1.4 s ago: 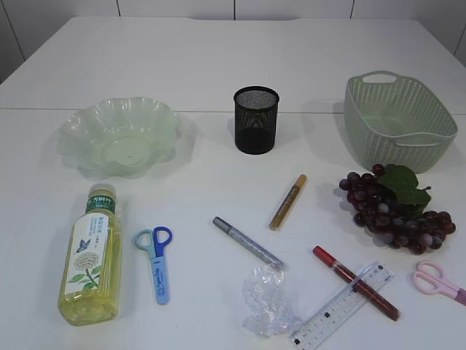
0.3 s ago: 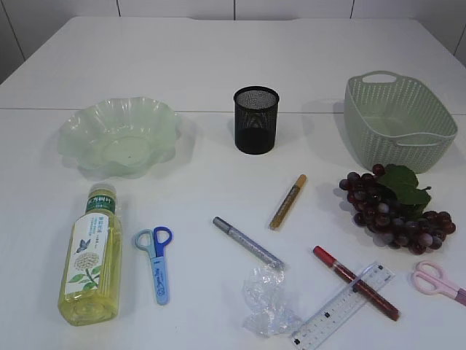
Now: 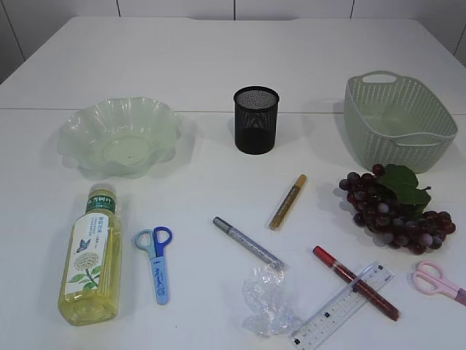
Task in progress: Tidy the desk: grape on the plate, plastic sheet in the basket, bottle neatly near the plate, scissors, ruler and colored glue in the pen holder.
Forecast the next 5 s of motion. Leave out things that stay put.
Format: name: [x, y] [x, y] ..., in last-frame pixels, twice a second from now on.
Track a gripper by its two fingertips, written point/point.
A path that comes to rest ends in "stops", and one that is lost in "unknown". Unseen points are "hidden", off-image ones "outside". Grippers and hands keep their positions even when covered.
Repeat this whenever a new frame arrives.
robot's right gripper: outside outside outside outside outside outside outside [447, 217]/outside [424, 230]/[444, 212] [410, 229]/[430, 211] [406, 236]/[424, 218]

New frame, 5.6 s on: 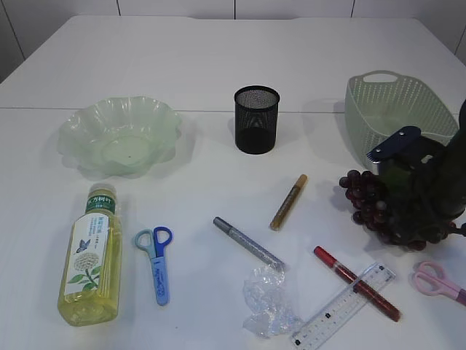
bunch of purple grapes: [395, 208] [400, 210] [401, 204] [401, 201] [406, 200] [413, 197] [418, 174] [418, 145] [412, 134] [378, 136] [327, 130]
robot's left gripper: outside outside outside outside outside outside outside outside outside [39, 127]/[63, 140] [108, 112]/[131, 123]
robot's right gripper: [400, 238]/[417, 220] [394, 238]/[411, 220] [396, 229]/[401, 224] [400, 221]/[405, 218] [408, 211]/[413, 208] [424, 199]/[429, 197] [436, 171]/[442, 170] [430, 117]/[436, 116] [412, 104]/[419, 105] [373, 109]/[380, 109] [322, 85]/[329, 86]

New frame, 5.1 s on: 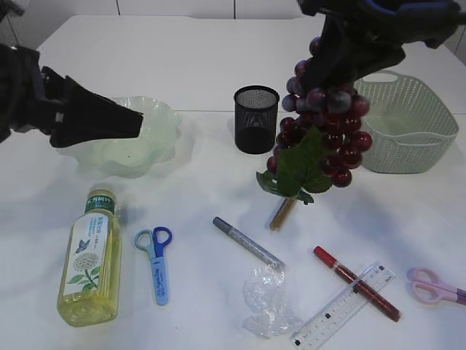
bunch of purple grapes: [318, 128] [297, 132] [277, 135] [266, 139] [259, 143] [253, 146] [256, 143] [257, 146] [250, 151] [242, 151] [215, 152]
robot's left gripper: [116, 112]/[138, 123] [182, 120]/[203, 134] [209, 111]/[230, 125] [217, 116]/[237, 131] [239, 134]/[260, 150] [254, 123]/[275, 136] [265, 127]/[274, 133] [265, 137]/[268, 139] [263, 140]/[266, 142] [257, 145]/[259, 147] [221, 137]/[223, 138]
robot's right gripper: [315, 86]/[322, 87] [287, 85]/[295, 86] [264, 87]/[271, 89] [248, 85]/[256, 88] [242, 85]/[250, 89] [238, 87]/[245, 91] [235, 86]/[243, 90] [237, 89]/[245, 92] [223, 83]/[251, 95] [206, 72]/[253, 97] [209, 74]/[256, 98]

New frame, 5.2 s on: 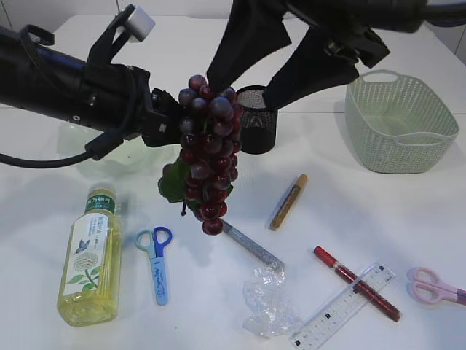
bunch of purple grapes: [204, 152] [180, 127] [156, 101] [109, 83] [98, 85] [110, 95] [115, 105] [111, 110] [116, 111] [121, 122] [122, 130]
robot's left gripper: [215, 134]/[217, 135] [184, 112]/[186, 112] [166, 82]/[169, 82] [109, 70]/[113, 70] [86, 62]/[90, 62] [104, 67]/[108, 68] [108, 91]/[111, 92] [97, 93]/[102, 93] [98, 93]/[107, 94] [94, 94]/[119, 93] [88, 105]/[114, 105]
robot's right gripper: [221, 82]/[267, 100] [281, 99]/[324, 99] [320, 93]/[366, 86] [324, 92]/[370, 84] [333, 89]/[378, 80] [334, 89]/[378, 79] stops

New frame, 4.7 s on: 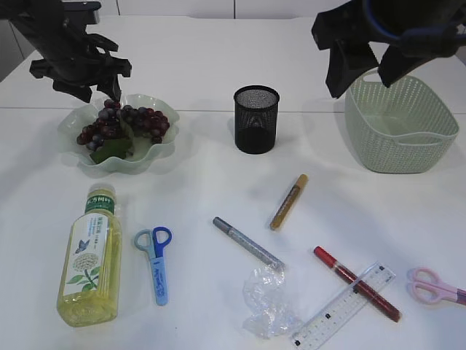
robot's left gripper: [93, 96]/[118, 96] [78, 91]/[105, 91] [51, 84]/[81, 85] [36, 61]/[67, 61] [35, 61]/[65, 60] outside outside outside stops
robot's right gripper: [337, 88]/[381, 78] [337, 88]/[381, 78] [331, 91]/[376, 82] [318, 140]/[362, 134] [312, 137]/[357, 133] [332, 195]/[376, 191] [303, 246]/[344, 237] [278, 272]/[317, 264] [259, 275]/[298, 271] [251, 289]/[300, 281] [243, 300]/[290, 294]

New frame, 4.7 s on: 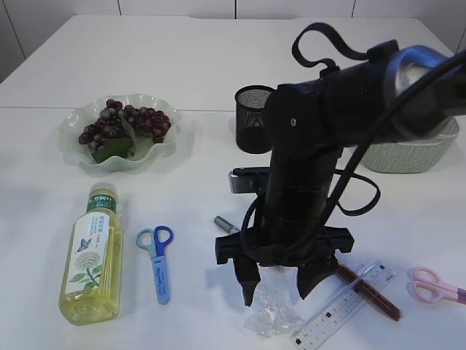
crumpled clear plastic sheet: [270, 303] [270, 303] [271, 307] [271, 315] [269, 317] [253, 277] [245, 193] [294, 127] [380, 91] [408, 89] [418, 99]
robot's right gripper: [248, 298]/[296, 291] [244, 306]/[291, 299] [243, 308]/[289, 301] [251, 306]/[281, 302] [266, 305]/[268, 305] [255, 281]/[257, 281] [220, 173]/[221, 173] [298, 89]/[299, 89] [392, 61]/[393, 61] [406, 83]/[407, 83] [415, 86]/[416, 86]

